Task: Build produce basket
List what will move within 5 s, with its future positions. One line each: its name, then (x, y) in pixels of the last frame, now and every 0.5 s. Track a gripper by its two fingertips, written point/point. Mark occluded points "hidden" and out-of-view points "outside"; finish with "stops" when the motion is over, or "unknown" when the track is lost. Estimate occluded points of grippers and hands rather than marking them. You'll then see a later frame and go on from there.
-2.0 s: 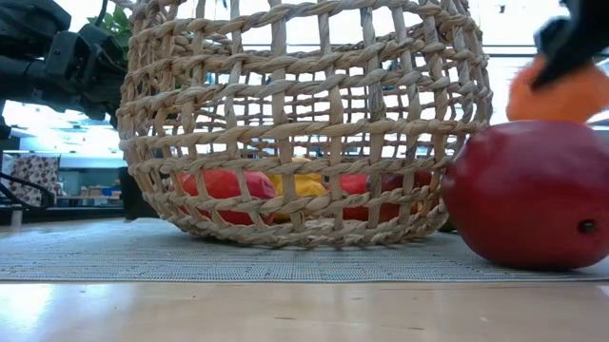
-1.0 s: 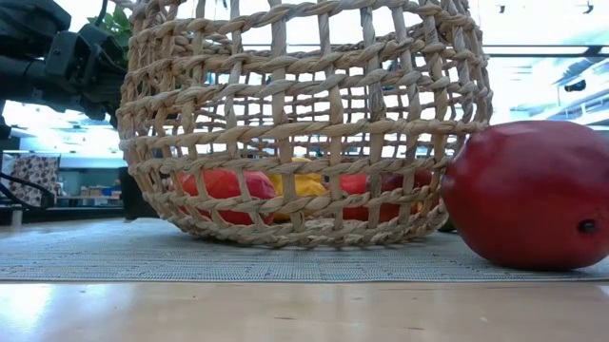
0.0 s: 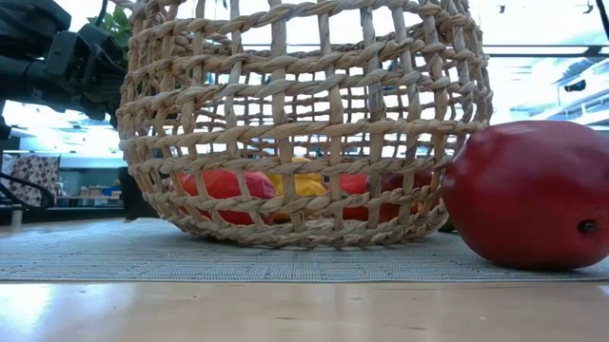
orange: hidden hidden hidden hidden hidden (284, 34) (304, 119) (350, 181) (342, 184) (330, 185) (337, 185)
robot's right gripper: outside outside outside outside (258, 21)/(261, 44) (249, 15)/(271, 58) (251, 18)/(269, 59) outside/(263, 11) outside outside outside

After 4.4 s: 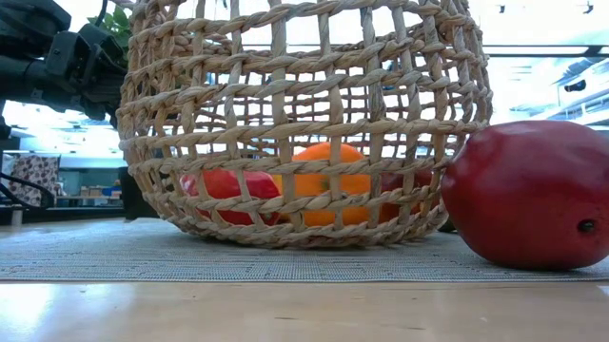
dark red mango: (533, 195) (533, 195) (533, 195) (531, 196) (521, 196) (538, 132) (555, 55) (542, 2) hidden hidden hidden
robot's right gripper: outside outside outside/(517, 95) (596, 185)/(514, 162) (563, 202)/(501, 179) (601, 128)/(527, 118) outside/(551, 31) outside outside outside outside

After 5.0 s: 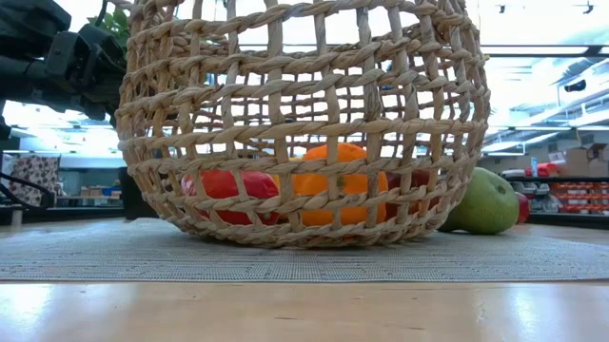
dark red mango: hidden hidden hidden (272, 6) (269, 74) (278, 137) (327, 174) stops
robot's right gripper: outside outside outside outside (298, 106)/(246, 83) (296, 113)/(258, 96) (290, 25)/(275, 12) outside (382, 54)/(399, 51) (438, 108)/(454, 105) (452, 141)/(468, 144)

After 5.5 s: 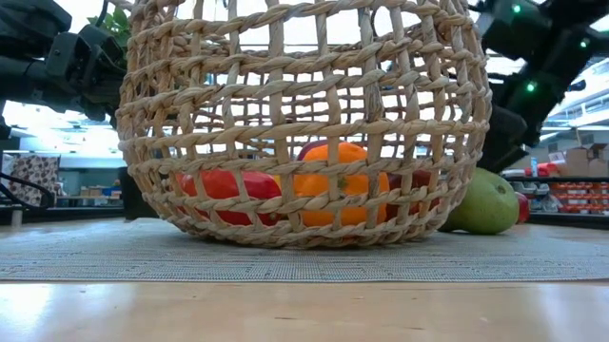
dark red mango: (328, 174) (328, 174) (328, 174) (328, 174) (328, 174) (328, 174) (328, 174) (316, 175) (304, 176) stops
dark purple-red apple: hidden hidden hidden (438, 122) hidden hidden hidden hidden hidden hidden (296, 2)
robot's right gripper: (464, 183)/(479, 182) (466, 194)/(481, 192) (454, 175)/(467, 177) (406, 32)/(416, 56) outside outside outside outside outside outside outside

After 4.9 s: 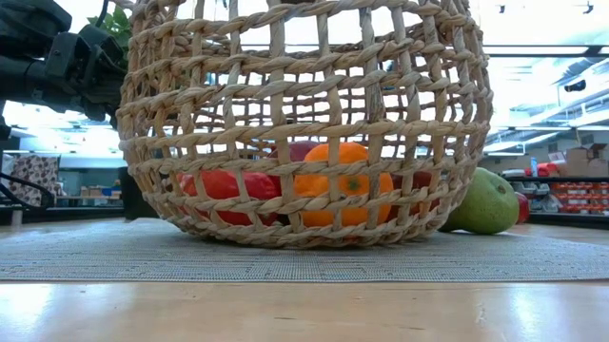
dark purple-red apple: (297, 0) (294, 9) (291, 19) (293, 68) (272, 111) (242, 137) stops
robot's right gripper: outside outside/(291, 2) outside/(300, 23) (304, 23)/(302, 67) (295, 30)/(296, 78) outside (410, 75)/(432, 73) (440, 146)/(462, 145) (459, 145)/(476, 158) (476, 127)/(477, 133) (475, 170)/(471, 160)

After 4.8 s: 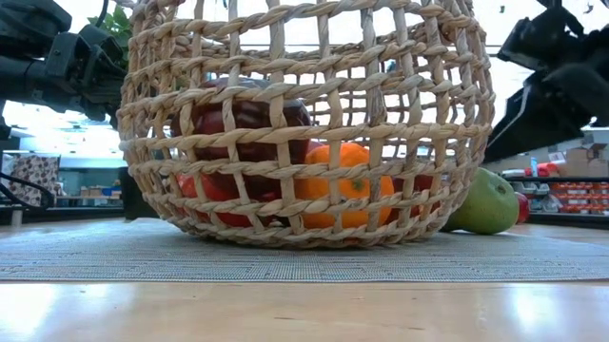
green mango: (479, 201) (473, 202) (471, 202) (472, 202) (474, 202) (475, 202) (475, 202) (472, 201) (466, 194) hidden hidden
woven basket: (306, 121) (300, 119) (300, 119) (301, 119) (303, 119) (303, 119) (303, 119) (302, 118) (298, 117) (295, 120) (289, 121)
robot's right gripper: (483, 160)/(477, 154) (467, 200)/(467, 183) (465, 197)/(465, 182) (470, 164)/(468, 159) (486, 162)/(470, 156) (468, 171)/(450, 153) (460, 209)/(455, 183) (451, 206)/(453, 192) (434, 182)/(438, 169) (409, 54)/(429, 52) outside

